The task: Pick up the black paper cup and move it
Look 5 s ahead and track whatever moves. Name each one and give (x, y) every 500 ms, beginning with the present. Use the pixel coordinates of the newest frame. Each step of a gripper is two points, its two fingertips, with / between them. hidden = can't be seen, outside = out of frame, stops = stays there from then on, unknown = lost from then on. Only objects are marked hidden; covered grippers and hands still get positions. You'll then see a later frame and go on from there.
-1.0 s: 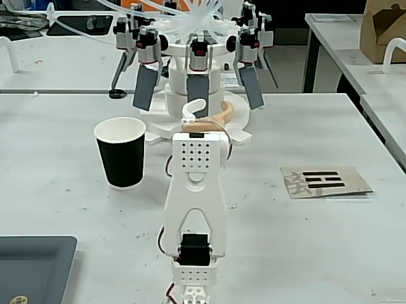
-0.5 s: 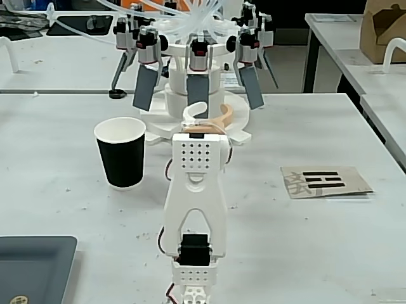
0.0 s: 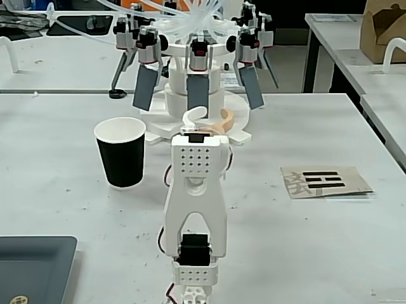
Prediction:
robot gripper: (205, 110)/(223, 112) (203, 118)/(223, 120) (201, 127)/(223, 129) (199, 135)/(223, 137) (167, 146)/(223, 146) (126, 155)/(203, 145) (100, 175)/(185, 148) (89, 167)/(172, 143) (83, 163)/(163, 140) (79, 156)/(154, 134) (67, 150)/(141, 128)

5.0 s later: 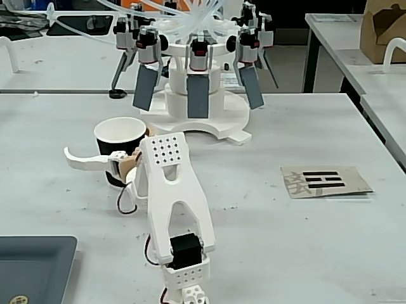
black paper cup: (121, 153) (121, 153) (122, 152) (126, 150) (127, 145) (137, 141) (150, 136) (161, 136) (181, 137) (193, 133) (195, 126)
robot gripper: (67, 150)/(141, 128) (81, 141)/(140, 128) (99, 134)/(140, 130) (108, 130)/(140, 130) (109, 125)/(140, 125) (119, 122)/(152, 121) (132, 117)/(168, 117) (144, 117)/(180, 117) (164, 118)/(201, 119) (176, 115)/(212, 116) (180, 109)/(214, 111)

